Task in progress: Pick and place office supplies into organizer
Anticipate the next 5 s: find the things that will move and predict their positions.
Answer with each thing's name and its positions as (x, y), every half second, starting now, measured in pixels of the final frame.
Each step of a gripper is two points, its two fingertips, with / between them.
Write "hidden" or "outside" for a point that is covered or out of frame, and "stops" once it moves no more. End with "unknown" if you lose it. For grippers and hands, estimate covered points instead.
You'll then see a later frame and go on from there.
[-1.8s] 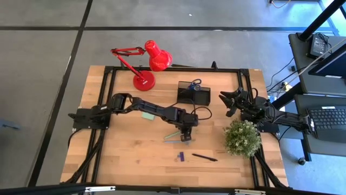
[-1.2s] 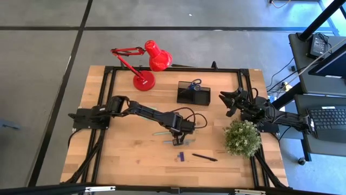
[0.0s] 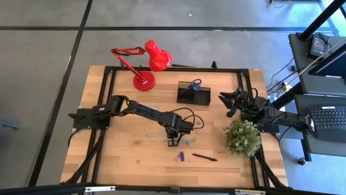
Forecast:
mint green pen: (161, 134) (161, 134) (161, 134) (161, 134) (161, 134) (161, 134) (161, 134) (161, 134) (161, 132) (162, 128) (163, 125)
robot's left gripper: (170, 134)/(171, 137) (173, 132)/(173, 136) (175, 132)/(176, 136) (175, 132)/(176, 136) (175, 133)/(175, 135) (174, 134)/(174, 136) (173, 134)/(174, 138) (174, 135)/(175, 137) (175, 135)/(175, 136) (176, 132)/(176, 132) (179, 118)/(180, 119)

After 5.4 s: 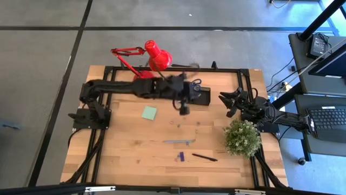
robot's left gripper: (198, 94)/(198, 95) (203, 74)/(203, 74) (202, 73)/(202, 73) (201, 79)/(201, 79) (199, 81)/(199, 83) (199, 83)/(199, 86) (195, 115)/(195, 117) (197, 129)/(196, 132) (187, 139)/(187, 142) (183, 139)/(183, 142) (181, 140)/(181, 143)

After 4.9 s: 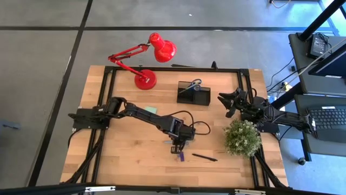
light blue pencil: (180, 141) (180, 141) (180, 141) (180, 141) (180, 141) (180, 140) (169, 140) (166, 139) stops
robot's left gripper: (181, 140)/(181, 142) (180, 141)/(180, 145) (179, 140)/(179, 145) (180, 140)/(180, 145) (179, 140)/(179, 144) (177, 142)/(177, 142) (169, 140)/(169, 140) (166, 140)/(166, 140) (162, 139)/(162, 139) (164, 138)/(164, 140) (164, 136)/(164, 140)

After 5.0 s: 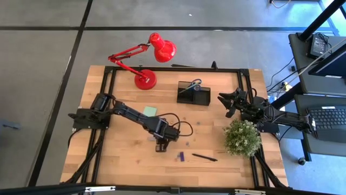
light blue pencil: (164, 139) (164, 139) (164, 139) (164, 139) (162, 139) (161, 139) (162, 139) (162, 139) (162, 139) (163, 136) (172, 117)
robot's left gripper: (164, 136)/(164, 140) (172, 135)/(172, 139) (179, 133)/(179, 137) (178, 135)/(178, 139) (176, 138)/(176, 141) (176, 138)/(176, 141) (173, 139)/(173, 142) (172, 139)/(172, 142) (173, 139)/(173, 141) (173, 140)/(173, 140) (178, 130)/(178, 130)

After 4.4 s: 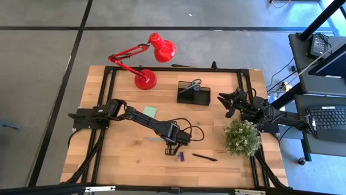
light blue pencil: (162, 139) (171, 121) (180, 103) (188, 88) stops
robot's left gripper: (173, 140)/(173, 140) (175, 134)/(175, 134) (192, 109)/(192, 109) (199, 78)/(199, 78) (202, 73)/(202, 73) (200, 78)/(201, 78) (199, 80)/(200, 82) (198, 79)/(198, 82) (189, 94)/(189, 97) (172, 116)/(172, 118) (167, 122)/(167, 124)
robot's right gripper: (218, 97)/(219, 94) (218, 97)/(219, 94) (218, 97)/(219, 94) (218, 97)/(219, 94) (218, 97)/(219, 94) (218, 97)/(219, 94) (218, 97)/(219, 94) (218, 97)/(219, 94) (218, 97)/(219, 94) (221, 97)/(222, 93) (205, 111)/(205, 107)

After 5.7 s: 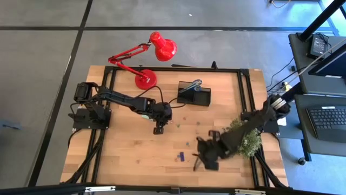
black pen: (205, 157) (205, 157) (205, 157) (205, 157) (205, 157) (206, 158) (202, 152) (196, 138) (190, 124) (186, 114) (185, 114)
robot's left gripper: (168, 122)/(168, 124) (168, 122)/(168, 124) (167, 123)/(167, 125) (167, 123)/(167, 125) (167, 123)/(167, 125) (167, 123)/(167, 125) (166, 121)/(166, 123) (166, 123)/(166, 124) (173, 122)/(173, 123) (174, 117)/(173, 118) (179, 117)/(177, 117)
robot's right gripper: (207, 156)/(208, 151) (211, 164)/(211, 159) (212, 164)/(212, 159) (211, 165)/(212, 160) (212, 163)/(212, 162) (213, 162)/(213, 160) (209, 156)/(209, 155) (200, 138)/(201, 137) (191, 125)/(192, 125) (190, 122)/(191, 121) (187, 121)/(188, 120)

